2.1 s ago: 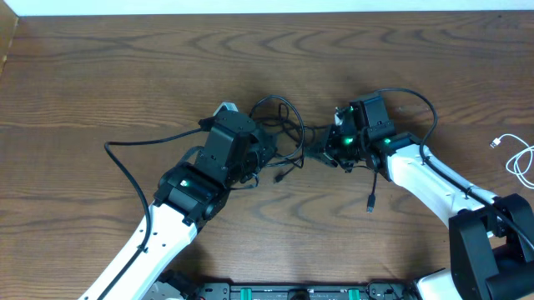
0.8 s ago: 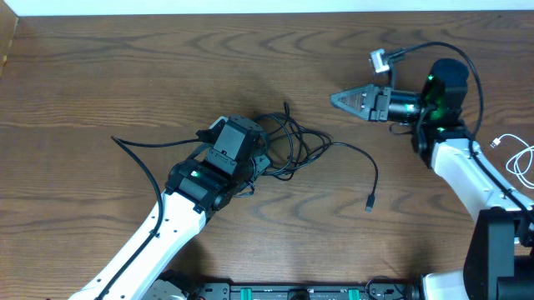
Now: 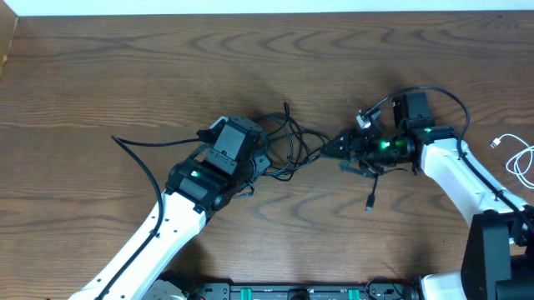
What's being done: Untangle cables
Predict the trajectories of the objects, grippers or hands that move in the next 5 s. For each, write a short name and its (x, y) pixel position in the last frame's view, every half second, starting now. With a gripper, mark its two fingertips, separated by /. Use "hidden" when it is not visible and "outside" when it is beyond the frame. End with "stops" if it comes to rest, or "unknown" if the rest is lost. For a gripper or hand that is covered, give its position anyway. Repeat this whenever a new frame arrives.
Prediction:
black USB cable: (281, 148) (281, 148) (281, 148) (280, 144) (287, 133) (285, 129) (276, 131) stops
black USB cable: (311, 152) (311, 151) (311, 151) (310, 146) (320, 124) (326, 114) (330, 115) (332, 121) (330, 130) stops
robot's left gripper: (259, 159)/(260, 158) (258, 160)/(260, 159) (258, 160)/(260, 159) (258, 161)/(259, 160) (256, 165)/(257, 164) (242, 163)/(244, 162) (221, 162)/(222, 161) (241, 147)/(242, 146) stops
robot's right gripper: (322, 152)/(339, 165) (307, 148)/(320, 156) (309, 149)/(319, 156) (302, 140)/(302, 140) (322, 93)/(322, 93) (328, 106)/(328, 106) (363, 90)/(363, 90) (376, 99)/(377, 100) (362, 102)/(373, 106) (307, 153)/(325, 146) (297, 167)/(311, 151)

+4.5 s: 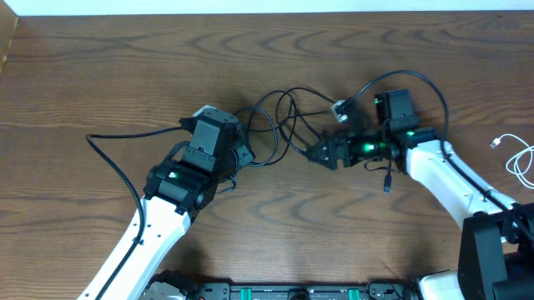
black USB cable: (275, 132) (275, 132) (274, 133) (272, 139) (270, 148) (255, 148) (254, 149) (253, 150) (257, 152) (273, 158) (273, 158)
black USB cable: (330, 131) (329, 131) (329, 131) (331, 130) (335, 129) (353, 118) (359, 118) (365, 118) (368, 119) (361, 123) (361, 123)
robot's left gripper: (242, 147)/(243, 146) (242, 147)/(243, 146) (243, 148)/(244, 147) (231, 156)/(233, 156) (200, 178)/(201, 177) (156, 195)/(157, 194) (146, 194)/(147, 193) (156, 175)/(157, 174) (152, 180)/(163, 155) (190, 174)/(207, 148) (241, 176)/(260, 143)
robot's right gripper: (306, 155)/(324, 147) (297, 165)/(310, 151) (302, 151)/(302, 151) (312, 130)/(312, 130) (355, 106)/(355, 106) (401, 100)/(401, 100) (421, 105)/(421, 105) (446, 115)/(446, 115) (414, 109)/(414, 109) (403, 110)/(403, 110) (403, 110)/(403, 110)

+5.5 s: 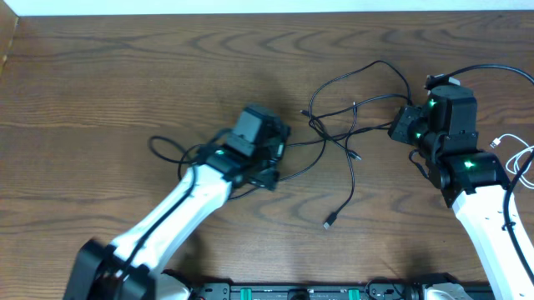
black USB cable: (273, 158) (270, 155) (270, 155) (268, 155) (267, 154) (268, 146) (268, 141) (270, 140) (271, 143) (272, 149) (269, 150)
black USB cable: (361, 123) (360, 123) (360, 123) (360, 123) (360, 123) (361, 130) (361, 135) (362, 136) (362, 137) (360, 138) (351, 141)
robot's left gripper: (280, 172)/(291, 135) (306, 172)/(313, 144) (309, 175)/(315, 147) (301, 173)/(306, 151) (302, 174)/(308, 155) (301, 168)/(302, 166) (299, 147)/(300, 146) (272, 139)/(273, 139) (233, 157)/(258, 139) (268, 144)/(289, 123) (282, 152)/(303, 130)
robot's right gripper: (403, 110)/(403, 110) (403, 110)/(403, 110) (402, 111)/(403, 111) (402, 111)/(402, 111) (401, 112)/(401, 112) (400, 112)/(401, 112) (401, 112)/(402, 112) (400, 112)/(402, 112) (400, 112)/(402, 112) (394, 113)/(397, 114) (375, 116)/(378, 117)

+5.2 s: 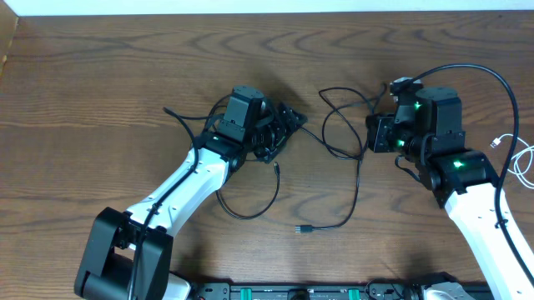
black USB cable: (348, 142) (343, 141) (337, 140) (335, 140) (335, 140) (333, 140) (327, 141) stops
robot's left gripper: (287, 141)/(307, 118) (314, 123)/(327, 95) (315, 119)/(325, 91) (317, 115)/(323, 95) (323, 105)/(326, 95) (325, 101)/(325, 100) (312, 97)/(312, 96) (321, 104)/(322, 103) stops
robot's right gripper: (368, 119)/(369, 119) (360, 125)/(360, 125) (344, 132)/(344, 132) (342, 133)/(342, 133) (341, 134)/(341, 134) (340, 134)/(341, 134) (338, 134)/(365, 123) (341, 118)/(364, 119) (332, 103)/(349, 114) (332, 83)/(342, 101) (321, 94)/(321, 94)

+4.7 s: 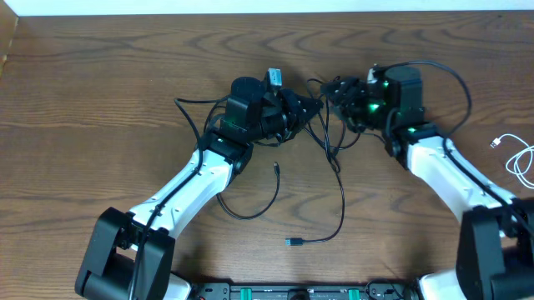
black USB cable: (266, 149) (266, 149) (262, 140) (257, 133) (256, 133) (253, 135) (253, 135) (253, 135) (253, 135) (254, 132) (258, 130)
black USB cable: (327, 142) (329, 146) (334, 115) (338, 92) (339, 96) (336, 94) stops
robot's left gripper: (321, 105)/(322, 104) (313, 114)/(314, 113) (280, 70)/(281, 69) (254, 58)/(254, 58) (259, 64)/(260, 64) (261, 71)/(261, 70) (261, 71)/(261, 70) (261, 71)/(261, 70) (261, 71)/(262, 70) (266, 73)/(266, 72) (273, 88)/(273, 87)
robot's right gripper: (321, 86)/(331, 103) (330, 94)/(330, 94) (440, 77)/(440, 77) (449, 84)/(449, 84) (435, 86)/(435, 86) (386, 87)/(420, 95) (331, 118)/(357, 120) (313, 113)/(330, 120) (303, 107)/(316, 111) (300, 82)/(300, 82) (344, 50)/(344, 50)

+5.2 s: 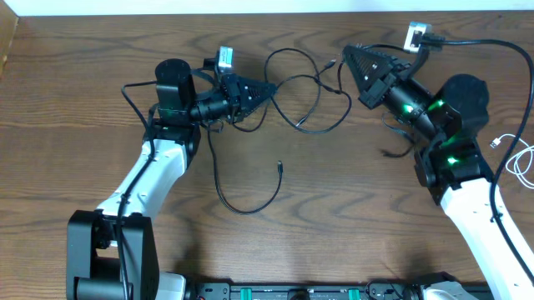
black USB cable: (260, 130) (260, 133) (263, 134) (268, 137) (272, 141) (278, 139) (284, 141) stops
black USB cable: (334, 96) (348, 108) (352, 110) (359, 112) (374, 114) (393, 122) (374, 137) (370, 137) (370, 137) (370, 137) (364, 139)
robot's left gripper: (276, 89)/(277, 89) (289, 99)/(295, 92) (303, 117)/(307, 113) (311, 139)/(312, 138) (280, 156)/(281, 155) (265, 159)/(276, 151) (299, 125)/(317, 113) (319, 134)/(340, 127) (326, 118)/(357, 109) (335, 116)/(362, 109) (342, 113)/(362, 109)
robot's right gripper: (346, 51)/(346, 51) (344, 53)/(344, 53) (343, 54)/(343, 54) (341, 55)/(341, 55) (436, 31)/(436, 31) (465, 32)/(465, 32) (422, 37)/(422, 37) (412, 39)/(412, 39) (410, 40)/(410, 40) (408, 41)/(408, 41) (391, 46)/(391, 46)

